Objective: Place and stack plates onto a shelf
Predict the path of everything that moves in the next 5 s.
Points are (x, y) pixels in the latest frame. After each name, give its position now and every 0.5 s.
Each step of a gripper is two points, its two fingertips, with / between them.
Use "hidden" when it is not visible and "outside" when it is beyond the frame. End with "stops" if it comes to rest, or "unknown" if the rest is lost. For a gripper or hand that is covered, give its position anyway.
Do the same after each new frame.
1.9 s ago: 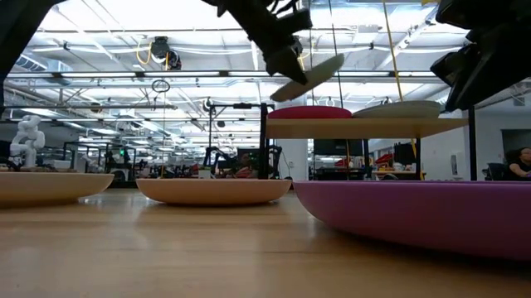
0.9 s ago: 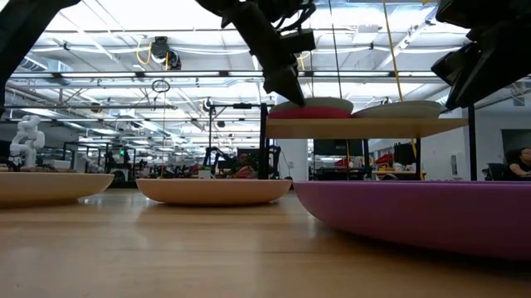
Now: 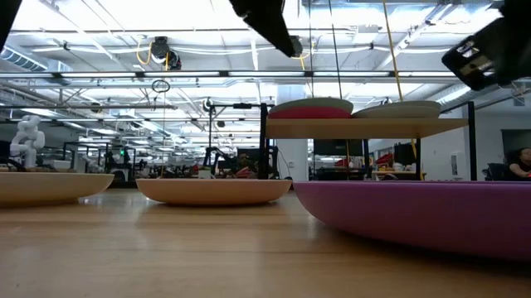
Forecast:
purple plate: (488, 219) (485, 218) (481, 218) (477, 217) (461, 210) (447, 206) (431, 161) (415, 105) (398, 50) (397, 65) (395, 80)
robot's left gripper: (293, 52)/(293, 52) (288, 17)/(288, 8) outside (262, 33)/(258, 20) (246, 67)/(240, 59) (245, 67)/(240, 59) (247, 59)/(241, 49) (234, 62)/(223, 52) (239, 120)/(230, 121) (242, 126)/(234, 129) (242, 126)/(235, 129)
robot's right gripper: outside/(505, 85) outside outside outside outside outside outside (450, 27)/(450, 27) (408, 38)/(408, 38) (402, 62)/(402, 62) (394, 78)/(394, 78)

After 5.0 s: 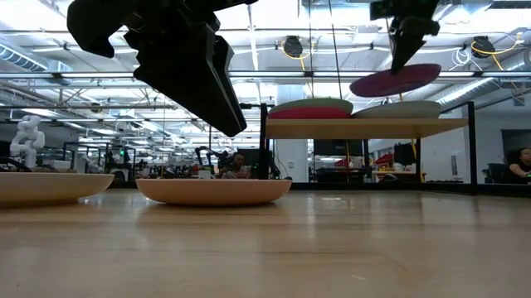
purple plate: (395, 80) (396, 89) (396, 99) (397, 106) stops
robot's left gripper: (242, 126)/(235, 129) (243, 126)/(235, 129) (242, 126)/(235, 129) (242, 126)/(235, 129) (238, 130)/(231, 133) (233, 136)/(225, 140) (224, 136)/(206, 146) (199, 144)/(177, 161) (185, 167)/(159, 191) (175, 192)/(159, 206) (180, 197)/(170, 206)
robot's right gripper: (394, 78)/(394, 78) (394, 98)/(394, 98) (392, 108)/(392, 108) (383, 101)/(383, 100) (381, 77)/(382, 77) (369, 75)/(366, 77) (405, 118)/(398, 119) (406, 116)/(398, 117) (401, 106)/(393, 108) stops

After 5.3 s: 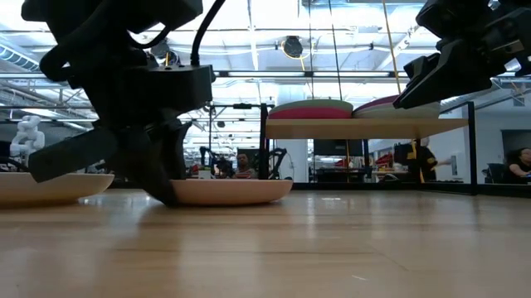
orange plate: (217, 191) (221, 185) (265, 122) (288, 91) (299, 82) (307, 77) (308, 89) (308, 97) (310, 100) (310, 104) (310, 105)
robot's left gripper: (185, 195)/(175, 204) (188, 191)/(186, 193) (226, 120)/(225, 121) (278, 67)/(277, 68) (291, 69)/(290, 70) (298, 72)/(297, 72) (303, 95)/(303, 96) (298, 99)/(297, 100) (299, 97)/(298, 100) (290, 76)/(288, 82) (212, 61)/(206, 60)

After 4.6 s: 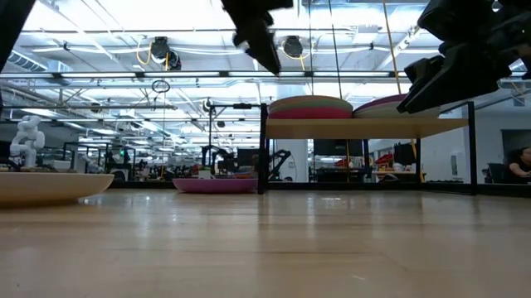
pale yellow plate: (25, 189) (25, 189) (25, 189) (25, 189) (33, 189) (55, 189) (108, 155) (180, 90) (193, 91) (207, 91) (221, 91)
robot's left gripper: (280, 70)/(279, 74) (201, 59)/(194, 57) (118, 104)/(102, 106) (75, 138)/(58, 142) (36, 183)/(19, 192) (18, 194)/(16, 195) (59, 149)/(57, 149) (91, 81)/(89, 81) (112, 86)/(110, 86) (120, 88)/(117, 88) (135, 81)/(130, 82)
robot's right gripper: (406, 111)/(398, 113) (404, 106)/(395, 108) (406, 105)/(396, 108) (383, 74)/(376, 78) (378, 63)/(371, 68) (372, 26)/(364, 33) (348, 27)/(340, 34) (311, 33)/(299, 38) (288, 92)/(277, 87) (282, 112)/(280, 111) (283, 111)/(278, 108)

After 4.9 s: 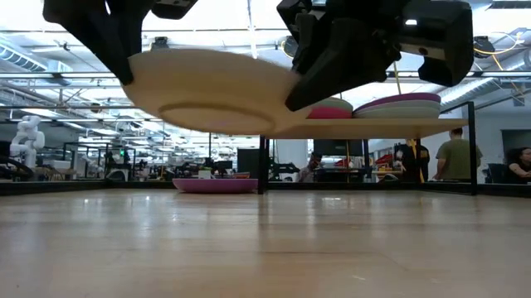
pale yellow plate: (217, 92) (235, 90) (256, 80) (289, 42) (317, 30) (337, 54) (362, 77) (385, 92) (392, 97) (394, 97) (396, 100)
robot's left gripper: (136, 81)/(130, 81) (160, 80)/(149, 81) (240, 30)/(218, 36) (239, 17)/(231, 21) (241, 26)/(237, 29) (239, 56)/(241, 62) (238, 65)/(242, 70) (236, 65)/(241, 69) (234, 67)/(237, 72) (231, 69)/(235, 74) (215, 103)/(218, 116)
robot's right gripper: (284, 112)/(278, 108) (286, 115)/(285, 114) (309, 92)/(309, 92) (348, 42)/(348, 42) (341, 16)/(341, 16) (353, 67)/(352, 67) (379, 71)/(379, 71) (395, 97)/(395, 97) (400, 99)/(399, 98) (399, 100)/(399, 99) (400, 90)/(400, 88)

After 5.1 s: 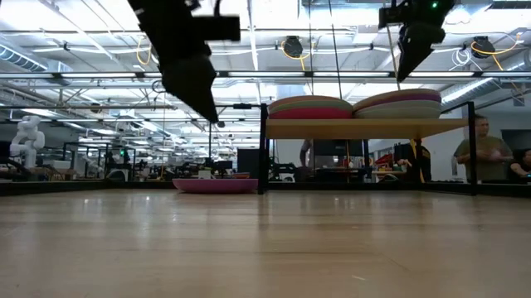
magenta plate: (216, 185) (216, 185) (216, 185) (216, 185) (211, 159) (206, 133) (209, 100) (248, 51) (297, 65) (311, 87) (311, 97)
robot's left gripper: (213, 109)/(217, 122) (214, 140)/(213, 150) (219, 164)/(214, 172) (211, 179)/(208, 187) (207, 193)/(206, 196) (205, 168)/(205, 169) (213, 99)/(213, 100) (248, 49)/(248, 50) (306, 62)/(306, 62) (313, 93)/(313, 93) (312, 96)/(312, 97)
robot's right gripper: (400, 84)/(399, 83) (377, 72)/(375, 74) (380, 70)/(376, 72) (373, 62)/(369, 63) (367, 55)/(363, 56) (371, 57)/(366, 58) (389, 50)/(384, 52) (407, 50)/(401, 54) (419, 57)/(413, 62) (427, 65)/(421, 69) (425, 65)/(420, 69)

